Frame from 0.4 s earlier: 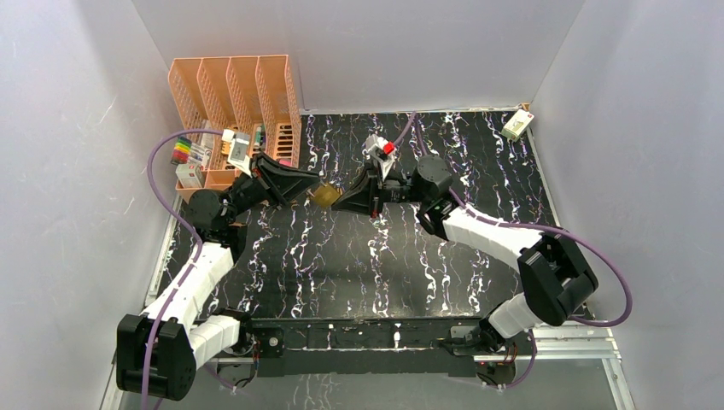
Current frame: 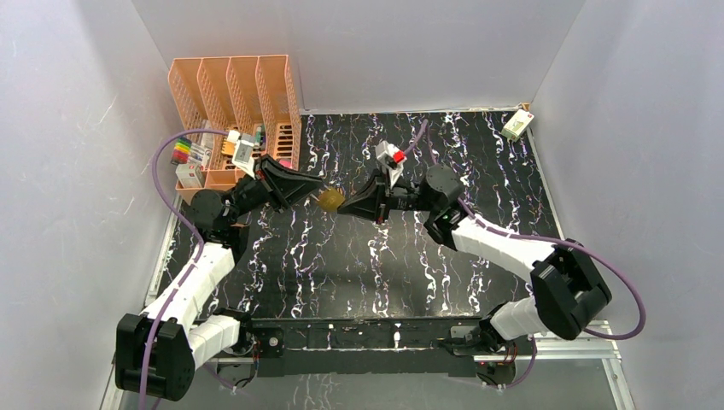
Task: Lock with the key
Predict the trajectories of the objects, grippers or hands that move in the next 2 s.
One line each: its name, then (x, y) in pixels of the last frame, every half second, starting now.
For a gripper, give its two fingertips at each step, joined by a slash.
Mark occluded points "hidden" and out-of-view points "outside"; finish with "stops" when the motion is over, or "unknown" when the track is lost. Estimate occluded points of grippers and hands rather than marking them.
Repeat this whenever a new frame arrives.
brass padlock: (328, 198) (324, 186) (331, 175) (355, 176) hidden
robot's left gripper: (321, 178)/(321, 179) (315, 167)/(315, 168) (317, 155)/(318, 156) (361, 167)/(363, 167) (369, 176)/(371, 176)
robot's right gripper: (337, 208)/(337, 208) (357, 234)/(357, 234) (375, 229)/(375, 229) (400, 210)/(400, 210) (419, 214)/(419, 214)

